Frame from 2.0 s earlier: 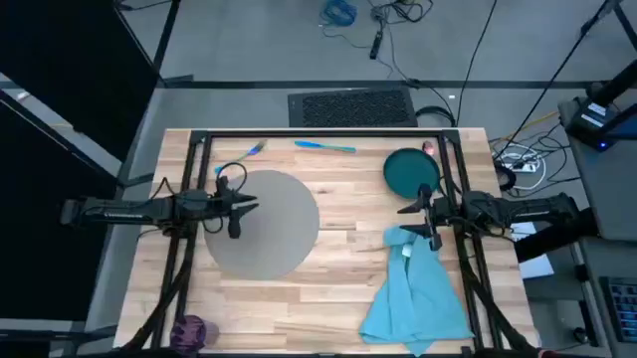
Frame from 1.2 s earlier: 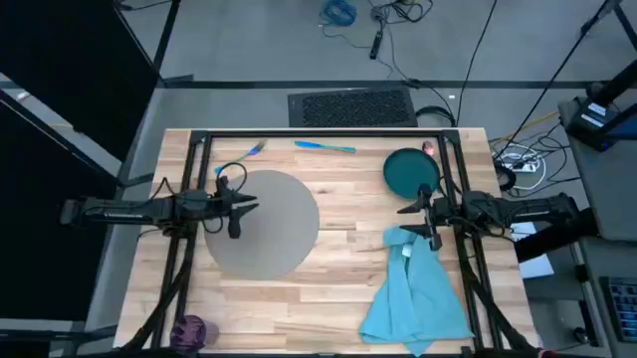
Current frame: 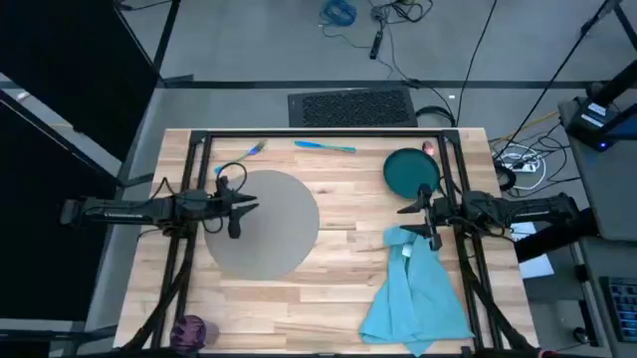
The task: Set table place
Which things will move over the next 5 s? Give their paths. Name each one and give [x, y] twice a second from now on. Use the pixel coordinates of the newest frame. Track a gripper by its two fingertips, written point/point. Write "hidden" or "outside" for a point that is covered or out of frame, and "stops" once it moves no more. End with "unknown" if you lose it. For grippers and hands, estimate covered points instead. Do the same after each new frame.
round gray placemat: [262, 225] [262, 225] [262, 225] [262, 225] [262, 225] [262, 225] [262, 225] [262, 225] [262, 225] [264, 225] [281, 241]
left gripper: [259, 204]/[258, 198] [259, 204]/[258, 198] [259, 204]/[258, 198] [251, 186]/[249, 180] [242, 180]/[240, 173] [234, 177]/[230, 171] [229, 175]/[225, 170] [235, 186]/[234, 181] [234, 192]/[234, 187] [243, 200]/[244, 196] [260, 215]/[261, 211]
right gripper: [397, 212]/[399, 227] [397, 212]/[399, 227] [397, 212]/[399, 227] [423, 184]/[425, 200] [411, 172]/[411, 187] [389, 166]/[386, 180] [367, 163]/[362, 176] [355, 176]/[351, 189] [351, 188]/[348, 201] stops

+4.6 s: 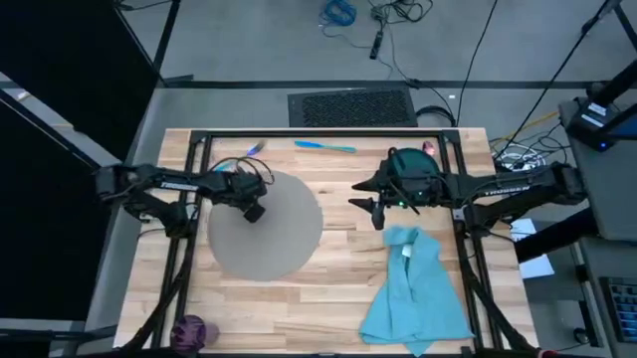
round gray placemat: [265, 225] [285, 245] [306, 266] [313, 271] [317, 276] stops
left gripper: [245, 202]/[246, 198] [263, 218]/[264, 214] [282, 235]/[283, 231] [289, 239]/[290, 235] [298, 239]/[302, 234] [309, 223]/[315, 218] [308, 185]/[305, 178] [312, 183]/[309, 177] [315, 188]/[312, 182] [316, 194]/[314, 187] [320, 191]/[318, 185]
right gripper: [351, 187]/[348, 201] [353, 189]/[349, 202] [354, 191]/[350, 204] [363, 190]/[359, 203] [371, 187]/[366, 200] [380, 186]/[374, 199] [401, 182]/[396, 194] [419, 168]/[414, 179] [420, 166]/[415, 177] [421, 174]/[417, 184] [423, 181]/[419, 191]

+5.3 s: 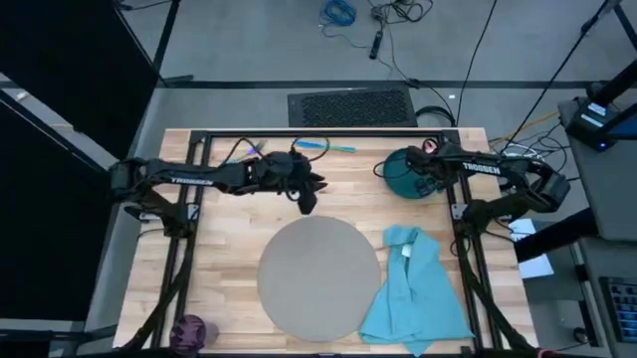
dark green plate: [411, 173] [411, 173] [411, 173] [411, 173] [409, 173] [405, 173] [401, 173] [391, 173] stops
left gripper: [327, 184]/[324, 178] [353, 178]/[351, 171] [371, 171]/[368, 164] [376, 172]/[371, 165] [374, 179]/[371, 172] [367, 175]/[367, 168] [360, 171]/[362, 164] [355, 169]/[359, 163] [360, 170]/[362, 163] [365, 174]/[366, 165] [365, 175]/[366, 165]
right gripper: [423, 181]/[419, 191] [424, 178]/[422, 188] [427, 176]/[425, 186] [427, 176]/[427, 187] [422, 174]/[421, 185] [417, 173]/[417, 184] [412, 171]/[413, 182] [418, 176]/[419, 187] [404, 178]/[411, 186] [406, 186]/[403, 195] [407, 188]/[404, 199]

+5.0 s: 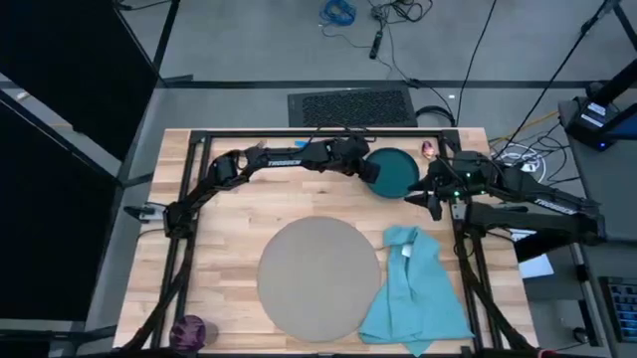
dark green plate: [391, 173] [391, 173] [390, 173] [389, 182] [398, 187] [371, 201] [330, 250] [316, 291] [318, 300] [319, 305] [320, 308]
left gripper: [365, 175]/[366, 165] [367, 179]/[365, 172] [367, 180]/[365, 175] [367, 181]/[365, 177] [376, 176]/[375, 172] [357, 182]/[359, 179] [329, 224]/[331, 220] [311, 265]/[313, 260] [303, 275]/[301, 271] [303, 279]/[301, 275] [303, 283]/[301, 278]
right gripper: [407, 188]/[404, 199] [407, 188]/[404, 199] [407, 188]/[404, 199] [408, 188]/[405, 200] [409, 189]/[407, 201] [416, 187]/[414, 199] [422, 187]/[420, 199] [421, 188]/[419, 199] [419, 187]/[417, 198] [415, 188]/[413, 199] [412, 188]/[410, 200]

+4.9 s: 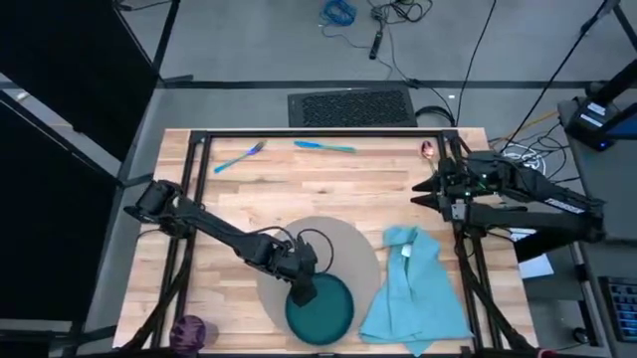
left gripper: [303, 282]/[301, 278] [304, 283]/[301, 277] [307, 282]/[304, 274] [313, 279]/[311, 270] [334, 272]/[334, 261] [354, 269]/[352, 257] [368, 261]/[366, 249] [375, 262]/[373, 250] [374, 261]/[372, 249] [375, 247]/[372, 235] [376, 238]/[373, 226]
right gripper: [412, 188]/[410, 200] [410, 189]/[409, 200] [410, 189]/[409, 200] [411, 191]/[410, 201] [412, 207]/[411, 217] [404, 217]/[403, 227] [412, 208]/[408, 216] [412, 221]/[408, 229] [406, 245]/[405, 253] [416, 258]/[416, 268] [433, 264]/[435, 276]

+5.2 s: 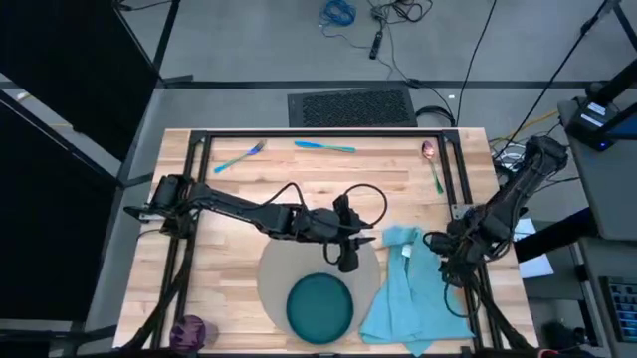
light blue cloth: [415, 294] [415, 294] [415, 294] [414, 284] [409, 272] [403, 260] [399, 264] [395, 268] stops
left gripper: [376, 238]/[373, 226] [376, 244]/[373, 232] [376, 247]/[373, 235] [375, 249]/[373, 237] [378, 256]/[377, 244] [382, 265]/[382, 253] [378, 264]/[380, 252] [374, 263]/[379, 252] [372, 261]/[375, 251] [370, 262]/[372, 252] [369, 267]/[370, 256]
right gripper: [440, 268]/[444, 281] [432, 273]/[441, 285] [434, 277]/[438, 282] [432, 268]/[436, 272] [428, 254]/[432, 259] [423, 239]/[426, 244] [411, 237]/[415, 243] [399, 235]/[404, 243] [405, 258]/[404, 268] [408, 277]/[403, 289] [407, 272]/[411, 287]

